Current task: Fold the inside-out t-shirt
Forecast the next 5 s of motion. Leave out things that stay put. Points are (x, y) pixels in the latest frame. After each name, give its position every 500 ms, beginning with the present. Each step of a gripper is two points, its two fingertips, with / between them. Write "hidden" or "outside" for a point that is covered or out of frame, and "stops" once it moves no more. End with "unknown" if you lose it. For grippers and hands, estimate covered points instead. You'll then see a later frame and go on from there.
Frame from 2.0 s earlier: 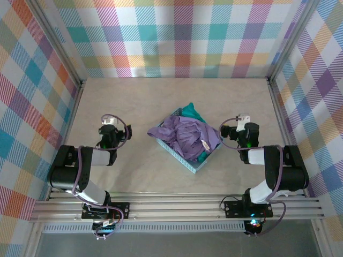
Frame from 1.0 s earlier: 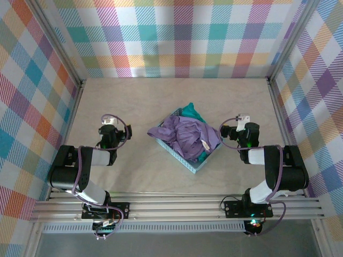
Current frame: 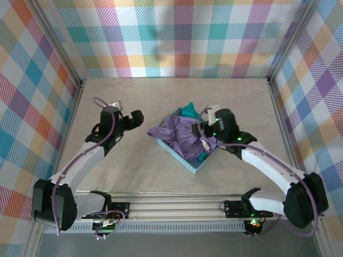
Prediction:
purple t-shirt: (185, 135) (183, 134) (177, 120) (169, 103) (174, 115) (153, 105) (123, 94) (101, 92) (98, 102) (139, 94) (141, 100)
light blue basket: (188, 141) (188, 141) (185, 139) (185, 139) (185, 139) (181, 139) (179, 139) (189, 132) (226, 107) (244, 103) (248, 103)
teal garment: (195, 129) (195, 130) (194, 129) (186, 120) (187, 124) (178, 124) (172, 122) (180, 118) (221, 99) (239, 95) (245, 95)
robot's left gripper: (122, 120)/(139, 114) (122, 126)/(139, 121) (115, 125)/(133, 119) (119, 124)/(137, 118) (156, 114)/(166, 107) (135, 83)/(135, 83) (101, 51)/(101, 51) (50, 35)/(51, 35) (98, 50)/(99, 50) (119, 60)/(120, 60) (128, 67)/(129, 66)
robot's right gripper: (195, 124)/(211, 119) (185, 141)/(189, 139) (189, 104)/(190, 103) (183, 93)/(184, 92) (181, 106)/(182, 105) (195, 103)/(211, 97) (189, 117)/(204, 111) (203, 124)/(206, 123) (243, 109)/(244, 109) (264, 104)/(271, 102) (225, 101)/(239, 98)

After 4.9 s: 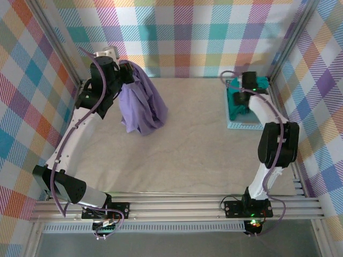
purple t-shirt: (141, 100) (143, 101) (145, 102) (151, 95) (154, 96) (157, 88) (162, 116) (163, 125) (166, 125) (178, 125) (174, 122)
light blue basket: (248, 103) (251, 103) (266, 96) stops
teal garment: (243, 96) (251, 93) (263, 86) stops
robot's left gripper: (127, 66)/(128, 65) (129, 68)/(130, 68) (133, 69)/(134, 69) (146, 59)/(147, 59) (144, 56)/(145, 56) (120, 53)/(120, 53) (112, 86)/(127, 83) (111, 141)/(128, 134) (131, 146)/(132, 146) (143, 116)/(143, 116) (144, 121)/(144, 121)
robot's right gripper: (239, 100)/(253, 98) (230, 108)/(240, 104) (246, 92)/(255, 89) (211, 90)/(225, 85) (170, 114)/(173, 111) (200, 76)/(201, 75) (193, 91)/(201, 89) (173, 130)/(182, 124) (187, 133)/(187, 133) (188, 104)/(196, 100) (169, 144)/(171, 142)

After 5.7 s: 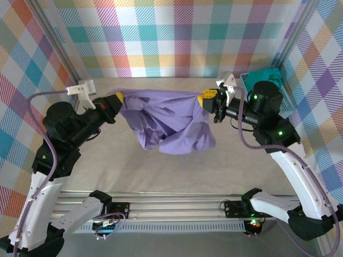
purple t-shirt: (168, 117) (172, 128) (180, 130) (181, 130) (183, 129) (185, 129) (184, 127) (181, 120) (177, 108) (169, 107) (168, 126)
robot's left gripper: (121, 93)/(121, 93) (143, 86)/(149, 84) (135, 134)/(147, 130) (137, 132)/(144, 130) (139, 118)/(139, 118) (132, 128)/(140, 124) (141, 133)/(143, 132) (108, 83)/(108, 83) (98, 72)/(98, 72) (98, 44)/(98, 44) (143, 152)/(143, 152)
robot's right gripper: (199, 95)/(200, 95) (203, 84)/(206, 83) (188, 130)/(199, 124) (187, 136)/(190, 134) (223, 108)/(223, 107) (242, 114)/(242, 114) (238, 115)/(238, 115) (264, 85)/(265, 85) (263, 74)/(264, 74) (252, 69)/(253, 69) (211, 127)/(220, 127)

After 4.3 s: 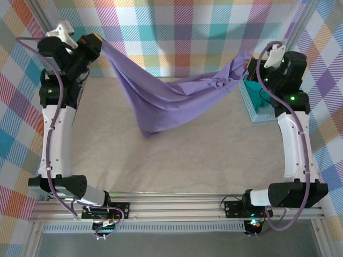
purple t-shirt: (169, 95) (170, 125) (165, 129) (162, 130) (163, 130) (167, 132) (171, 133) stops
robot's left gripper: (97, 36)/(97, 36) (139, 117)/(139, 117) (135, 157)/(135, 157) (133, 157)/(133, 157) (133, 156)/(133, 156) (122, 118)/(122, 118) (105, 73)/(105, 73) (131, 150)/(131, 150) (129, 139)/(143, 137) (145, 136)/(156, 137) (150, 136)/(154, 137)
robot's right gripper: (252, 61)/(252, 61) (232, 121)/(238, 123) (175, 126)/(184, 122) (154, 116)/(162, 113) (157, 113)/(157, 113) (190, 80)/(190, 80) (213, 66)/(213, 65) (188, 105)/(188, 105) (180, 103)/(181, 102) stops

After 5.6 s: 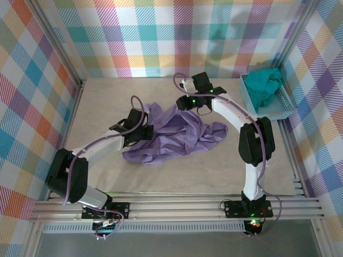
purple t-shirt: (173, 135) (171, 136) (170, 137) (171, 123) (170, 104) (161, 104) (168, 56) (181, 97) (184, 111) stops
robot's left gripper: (149, 131)/(149, 131) (146, 129)/(146, 129) (145, 129)/(145, 129) (132, 106)/(132, 106) (97, 98)/(97, 98) (115, 85)/(115, 85) (81, 17)/(81, 17) (122, 158)/(128, 154) (134, 150)/(145, 147) (180, 129)/(190, 140) (188, 132)/(189, 133)
robot's right gripper: (178, 105)/(183, 103) (185, 149)/(194, 146) (187, 150)/(188, 150) (210, 108)/(211, 107) (247, 80)/(247, 80) (223, 75)/(224, 75) outside (224, 122)/(225, 122) (228, 136)/(228, 136) (229, 124)/(230, 124) (234, 121)/(235, 121)

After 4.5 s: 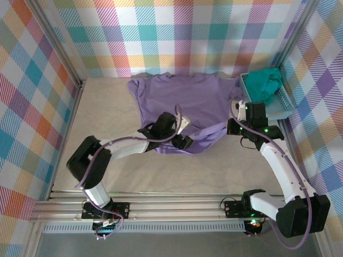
purple t-shirt: (184, 110) (184, 110) (183, 109) (184, 110) (187, 113) (188, 116) (183, 114) (181, 114) (180, 115) (179, 115) (175, 113)
robot's left gripper: (181, 129)/(191, 140) (188, 132)/(188, 132) (185, 120)/(186, 120) (181, 113)/(182, 113) (192, 121)/(192, 121) (194, 115)/(195, 116) (194, 112)/(194, 112) (193, 110)/(193, 110) (184, 95)/(184, 95) (159, 82)/(160, 82) (128, 86)/(129, 85)
robot's right gripper: (230, 124)/(230, 124) (235, 121)/(235, 121) (189, 143)/(197, 136) (173, 140)/(178, 133) (192, 122)/(197, 119) (185, 128)/(190, 124) (182, 114)/(189, 110) (181, 116)/(189, 111) (179, 118)/(187, 112) (185, 120)/(186, 120) (184, 122)/(184, 121)

